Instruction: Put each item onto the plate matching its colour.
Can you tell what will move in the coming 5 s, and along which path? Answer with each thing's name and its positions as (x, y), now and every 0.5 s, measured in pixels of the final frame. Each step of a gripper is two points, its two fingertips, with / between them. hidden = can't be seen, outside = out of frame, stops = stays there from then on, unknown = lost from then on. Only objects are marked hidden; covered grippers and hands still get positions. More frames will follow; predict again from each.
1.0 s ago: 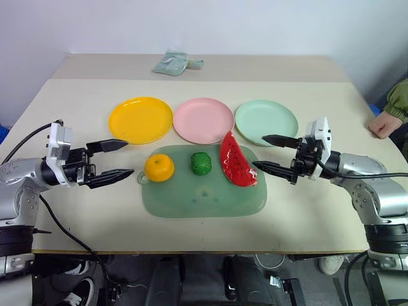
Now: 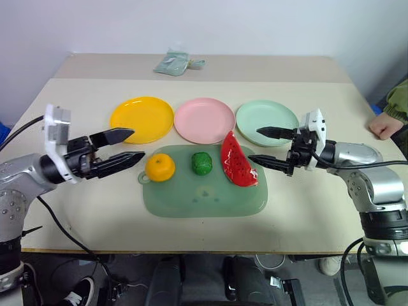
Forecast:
orange: (159, 168) (159, 168) (161, 166) (136, 91) (138, 109) (142, 118) stops
bumpy green fruit: (201, 164) (201, 164) (201, 164) (201, 164) (201, 164) (201, 164) (201, 164) (201, 164) (200, 164) (199, 163) (206, 155)
left gripper: (135, 131)/(145, 153) (147, 141)/(166, 162) (161, 152)/(175, 171) (129, 82)/(151, 89) (140, 94)/(160, 103) (154, 93)/(173, 109) (157, 116)/(171, 138) (159, 138)/(168, 166) (158, 144)/(165, 173) stops
right gripper: (256, 131)/(247, 157) (247, 129)/(244, 161) (246, 134)/(243, 168) (245, 131)/(240, 163) (245, 127)/(238, 157) (245, 122)/(236, 150) (228, 122)/(219, 153) (210, 122)/(202, 156) (202, 137)/(196, 165) (201, 150)/(196, 171) (208, 147)/(204, 165)

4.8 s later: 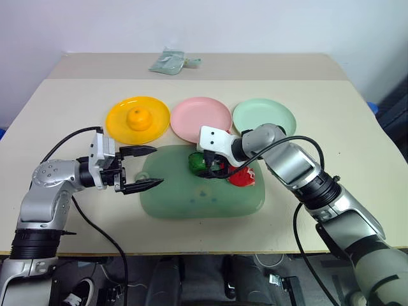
bumpy green fruit: (198, 163) (218, 142) (237, 121) (253, 106) (248, 108) (243, 111) stops
red watermelon slice: (235, 163) (233, 162) (232, 162) (231, 162) (231, 162) (231, 162) (231, 162) (231, 160) (219, 137) (196, 108) (200, 110)
left gripper: (157, 149)/(164, 180) (157, 143)/(166, 171) (157, 136)/(168, 162) (156, 131)/(170, 156) (155, 135)/(166, 161) (154, 139)/(162, 167) (157, 141)/(165, 169) (160, 142)/(167, 171) (158, 135)/(168, 162) (154, 124)/(169, 148) (144, 123)/(158, 148)
right gripper: (200, 155)/(196, 174) (220, 134)/(215, 151) (241, 113)/(234, 128) (257, 99)/(248, 111) (252, 104)/(238, 119) (246, 109)/(229, 128) (240, 134)/(223, 155) (236, 146)/(225, 166) (222, 129)/(215, 145) (198, 103)/(194, 117) (222, 91)/(210, 110)

